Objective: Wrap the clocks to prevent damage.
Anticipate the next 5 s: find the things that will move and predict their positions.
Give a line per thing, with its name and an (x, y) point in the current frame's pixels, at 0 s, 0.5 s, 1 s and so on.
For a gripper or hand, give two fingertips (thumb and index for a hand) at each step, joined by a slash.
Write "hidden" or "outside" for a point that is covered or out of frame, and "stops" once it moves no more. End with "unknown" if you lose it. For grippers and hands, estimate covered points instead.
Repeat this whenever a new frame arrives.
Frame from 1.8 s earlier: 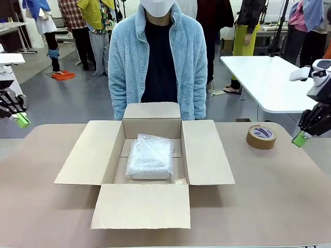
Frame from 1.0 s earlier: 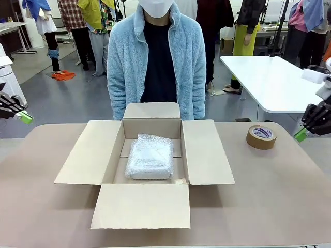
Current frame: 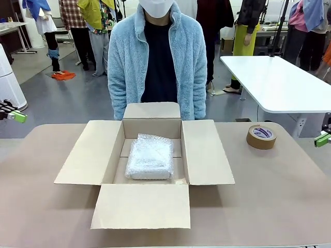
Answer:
hand on the left: outside outside (124, 107)/(123, 116) (131, 101)/(131, 110) (127, 113)/(128, 129) (113, 139)/(115, 166) (119, 154)/(119, 171) (122, 151)/(119, 161) (126, 113)/(122, 119) outside outside
hand on the right: outside (177, 107)/(179, 115) (164, 102)/(164, 108) (155, 112)/(159, 120) (152, 120)/(161, 133) (152, 122)/(161, 137) (151, 125)/(160, 137) (151, 137)/(170, 153) (155, 137)/(174, 158) (156, 138)/(175, 158) (155, 140)/(174, 159)
robot's left gripper: (26, 121)/(26, 121) (26, 121)/(26, 121) (26, 121)/(26, 121) (26, 121)/(26, 121) (26, 121)/(26, 121) (26, 121)/(26, 121) (26, 121)/(26, 121) (26, 121)/(26, 121) (32, 124)/(32, 124) (49, 141)/(49, 141) (55, 148)/(55, 147)

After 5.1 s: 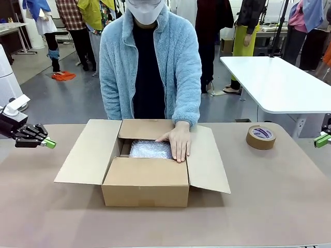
brown cardboard box: (144, 163) (144, 163) (144, 163) (144, 163) (144, 163) (144, 162) (146, 160) (152, 161) (159, 161) (163, 161) (164, 162)
hand on the right: (155, 141)/(174, 159) (155, 141)/(174, 159) (156, 141)/(174, 159) (156, 142)/(173, 159) (157, 142)/(173, 159) (158, 143)/(173, 159) (159, 144)/(172, 159) (159, 144)/(172, 159) (159, 144)/(172, 159) (161, 139)/(172, 151) (166, 125)/(170, 131)
robot's left gripper: (55, 147)/(55, 147) (55, 148)/(55, 148) (67, 156)/(67, 156) (82, 159)/(82, 159) (84, 154)/(84, 154) (84, 144)/(84, 144) (91, 142)/(91, 142) (102, 136)/(102, 136) (117, 142)/(117, 142) (128, 144)/(128, 144) (128, 145)/(128, 145)

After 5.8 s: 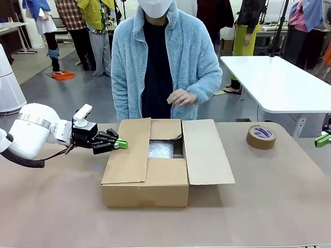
brown cardboard box: (165, 163) (165, 163) (165, 163) (165, 163) (165, 163) (165, 163) (165, 163) (165, 163) (165, 162) (159, 162) (152, 162)
robot's right gripper: (316, 144)/(317, 144) (316, 144)/(317, 144) (309, 142)/(309, 142) (264, 142)/(265, 142) (258, 139)/(258, 139) (251, 145)/(251, 145) (227, 158)/(227, 158) (217, 156)/(217, 157) (211, 146)/(211, 147) (191, 142)/(191, 142) (182, 139)/(182, 139)

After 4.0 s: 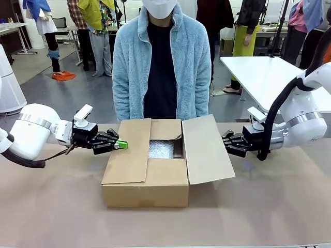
brown cardboard box: (165, 162) (159, 162) (152, 162) (146, 162) stops
roll of brown packing tape: hidden hidden hidden (261, 137) hidden hidden (183, 95) (162, 99) (158, 98) (155, 100) (152, 102)
hand on the left: outside outside outside outside outside outside (156, 106)/(153, 111) (148, 99)/(151, 112) (150, 90)/(149, 105) (156, 87)/(149, 99) (144, 90)/(146, 89)
hand on the right: outside outside outside (238, 116)/(248, 121) (238, 119)/(248, 123) (238, 121)/(248, 126) (188, 84)/(185, 98) (169, 88)/(167, 98) (168, 93)/(169, 102) (158, 97)/(160, 102) (156, 96)/(158, 101)
robot's right gripper: (211, 146)/(211, 147) (191, 142)/(191, 142) (182, 139)/(182, 139) (175, 139)/(175, 140) stops

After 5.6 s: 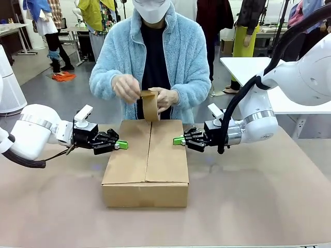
roll of brown packing tape: (151, 106) (144, 123) (147, 129) (147, 129) (147, 129) (147, 126) (148, 118) (149, 110) (150, 110) (151, 114) (152, 114)
hand on the left: (140, 94)/(139, 97) (133, 162)/(136, 168) (140, 188)/(139, 192) (149, 184)/(143, 194) (159, 181)/(148, 196) (165, 178)/(151, 197) (165, 177)/(151, 197) (165, 176)/(152, 197) (165, 176)/(152, 197) (164, 166)/(154, 185) (163, 143)/(160, 158)
hand on the right: (148, 89)/(156, 101) (144, 106)/(152, 117) (146, 114)/(156, 125) (145, 114)/(154, 125) (144, 114)/(153, 126) (145, 111)/(153, 123) (146, 103)/(154, 114) (148, 96)/(154, 106) (150, 99)/(156, 107) (151, 106)/(158, 113) (151, 107)/(158, 114)

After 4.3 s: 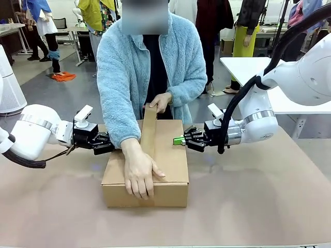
brown cardboard box: (146, 164) (146, 164) (146, 164) (146, 164) (146, 164) (146, 164) (146, 164) (146, 164) (146, 164) (146, 164) (146, 152)
roll of brown packing tape: (151, 114) (152, 114) (153, 114) (180, 114) (241, 122) (262, 139) stops
hand on the left: (164, 176)/(152, 196) (163, 152)/(158, 169) (162, 129)/(163, 142) (160, 117)/(165, 126) (158, 122)/(158, 127) (149, 117)/(144, 122) outside outside (131, 109)/(128, 113) (124, 117)/(120, 127) (123, 111)/(116, 124)
hand on the right: (151, 106)/(157, 112) (151, 107)/(158, 113) (151, 108)/(159, 115) (174, 108)/(183, 114) (230, 114)/(238, 118) (230, 114)/(241, 119) (205, 114)/(211, 120) outside (185, 106)/(187, 110) (183, 114)/(186, 129) (180, 110)/(185, 129)
robot's left gripper: (128, 146)/(128, 146) (128, 146)/(128, 146) (128, 146)/(128, 146) (128, 146)/(128, 146) (128, 146)/(128, 146) (128, 146)/(128, 146) (128, 146)/(128, 146) (118, 134)/(118, 134) (94, 107)/(94, 107) (84, 97)/(84, 97) (86, 99)/(86, 99)
robot's right gripper: (174, 142)/(174, 142) (174, 142)/(174, 142) (174, 142)/(174, 142) (174, 142)/(174, 142) (174, 142)/(174, 142) (174, 142)/(174, 142) (174, 142)/(174, 142) (177, 132)/(177, 132) (196, 100)/(196, 100) (204, 89)/(204, 90) (203, 92)/(203, 92)

